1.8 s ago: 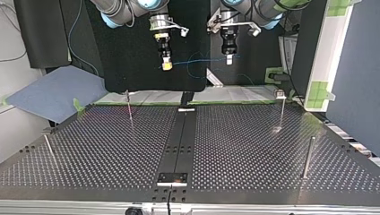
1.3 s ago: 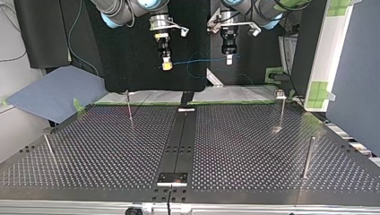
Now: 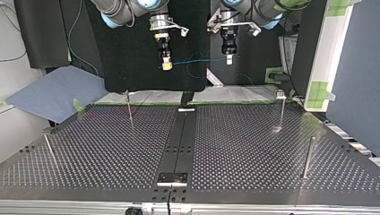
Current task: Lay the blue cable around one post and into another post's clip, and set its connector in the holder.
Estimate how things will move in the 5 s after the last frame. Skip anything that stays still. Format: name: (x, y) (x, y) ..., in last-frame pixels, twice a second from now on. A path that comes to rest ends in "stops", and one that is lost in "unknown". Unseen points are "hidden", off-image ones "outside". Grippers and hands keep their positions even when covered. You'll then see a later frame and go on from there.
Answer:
robot's left gripper: (229, 63) (229, 63) (229, 63) (229, 63) (229, 63) (229, 63) (229, 63) (227, 61) (222, 57) (221, 59) (224, 67)
robot's right gripper: (167, 65) (167, 65) (167, 65) (167, 65) (167, 65) (167, 65) (167, 65) (168, 65) (172, 55) (173, 55) (171, 63)

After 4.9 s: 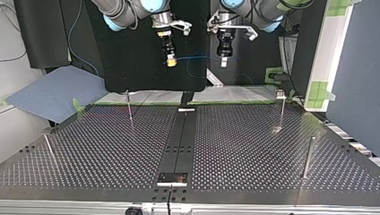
blue cable: (203, 59) (205, 72) (206, 82) (216, 87) (225, 90) (233, 95) (240, 102) (251, 110) (262, 120) (273, 130) (286, 138)
robot's left gripper: (223, 65) (230, 79) (238, 86) (256, 97) (265, 96) (277, 103) (292, 109) (306, 125) (323, 138) (340, 148) (364, 161)
robot's right gripper: (172, 60) (170, 76) (168, 90) (174, 90) (186, 94) (192, 103) (195, 109) (201, 111) (208, 121) (216, 132) (224, 134)

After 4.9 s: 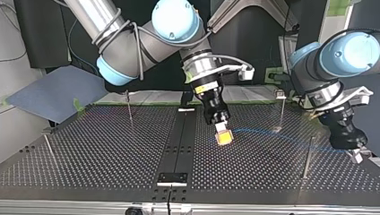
blue cable: (284, 137) (295, 141) (289, 142) (281, 143) (271, 144) (262, 143) (256, 141) (253, 138) (248, 136) (243, 134) (238, 133)
robot's left gripper: (358, 159) (376, 164) (354, 168) (342, 163) (325, 159) (319, 156) (313, 156) (313, 155) (315, 154) stops
robot's right gripper: (223, 134) (228, 137) (235, 141) (230, 143) (219, 143) (206, 135) (197, 131) (191, 123) (176, 118) (162, 113) (152, 104)

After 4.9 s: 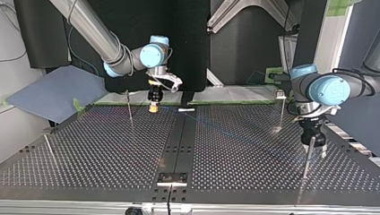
blue cable: (239, 133) (237, 131) (236, 129) (235, 127) (232, 117) (230, 112) (230, 112) (229, 113) (230, 113) (232, 112) (237, 112)
robot's left gripper: (316, 153) (315, 152) (314, 152) (313, 152) (312, 152) (309, 152) (308, 152) (308, 151) (308, 151) (306, 151) (305, 143)
robot's right gripper: (154, 106) (139, 97) (128, 91) (112, 81) (105, 69) (104, 58) (97, 60) (89, 65) (92, 59) (94, 65) (100, 69)

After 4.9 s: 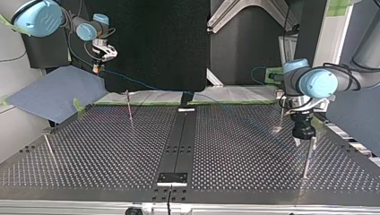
robot's left gripper: (306, 146) (309, 139) (312, 135) (310, 127) (309, 124) (310, 115) (312, 117) (322, 113) (337, 120) (350, 132) (355, 140)
robot's right gripper: (98, 68) (103, 70) (104, 70) (105, 71) (105, 71) stops

